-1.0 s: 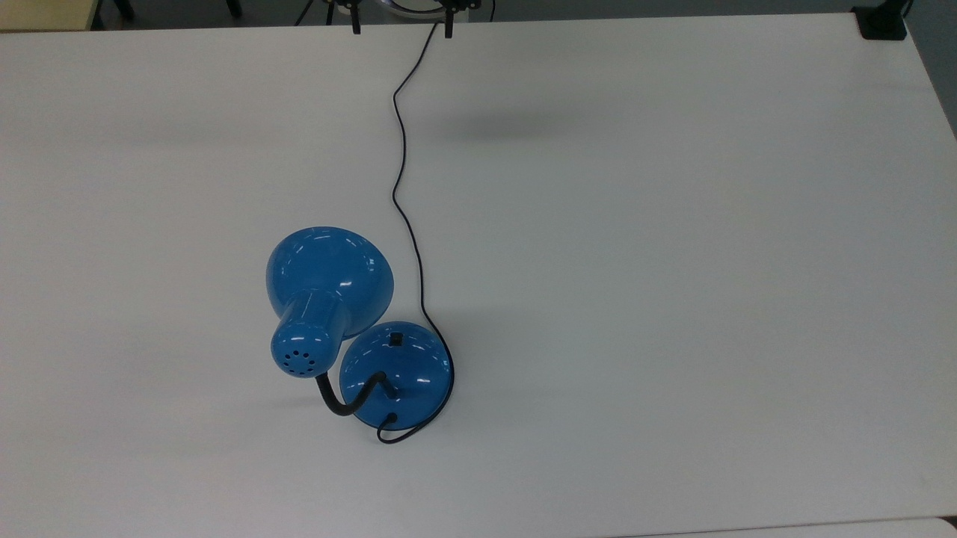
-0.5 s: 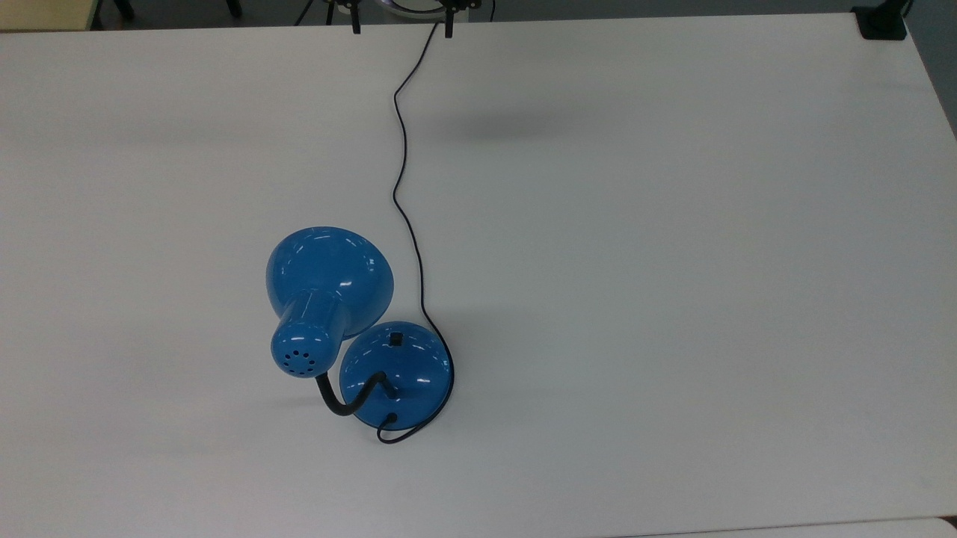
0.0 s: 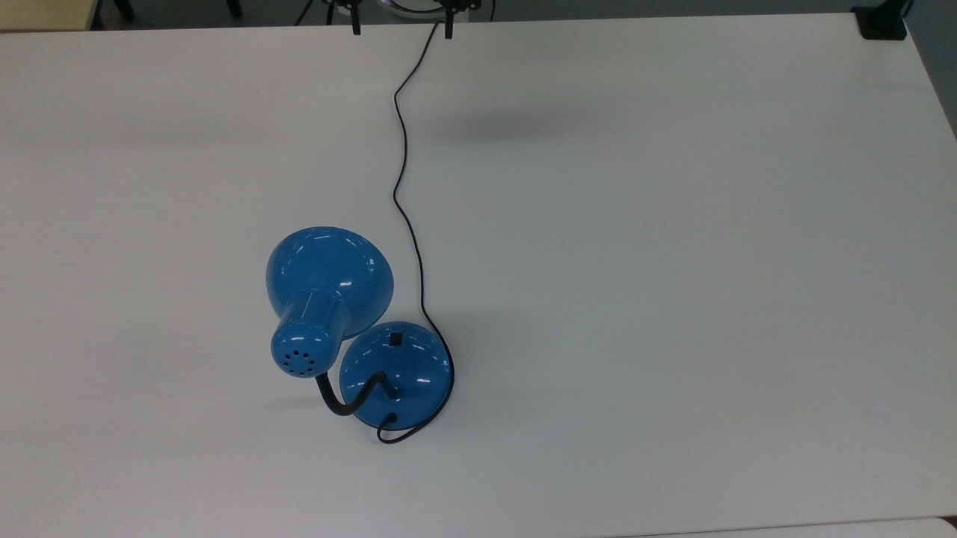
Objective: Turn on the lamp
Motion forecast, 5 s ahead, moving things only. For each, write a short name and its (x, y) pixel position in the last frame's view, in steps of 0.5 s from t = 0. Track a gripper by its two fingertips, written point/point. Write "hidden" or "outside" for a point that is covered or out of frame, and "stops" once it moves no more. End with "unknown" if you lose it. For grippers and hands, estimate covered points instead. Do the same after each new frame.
gripper: (363, 30)/(444, 33) (391, 41)/(414, 41) (403, 43)/(404, 43) (412, 125)/(413, 125) (420, 226)/(421, 226) (415, 296)/(415, 296) (392, 327)/(392, 327) (392, 342)/(393, 342) stops

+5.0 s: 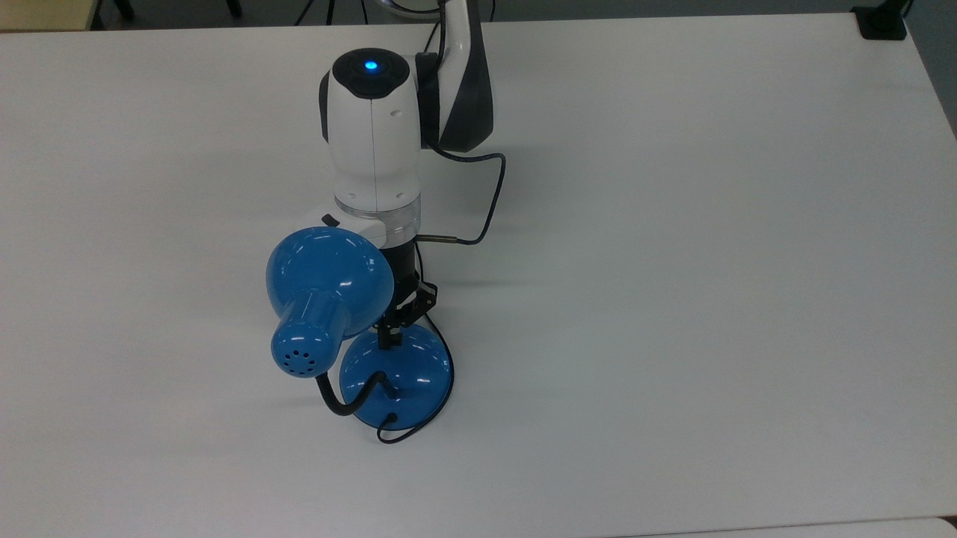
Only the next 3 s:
gripper: (387, 347)/(387, 347) (388, 341)/(389, 341) (394, 341)/(395, 341) (392, 348)/(392, 348) (386, 338)/(388, 338) (419, 179)/(426, 179) (395, 76)/(456, 81)

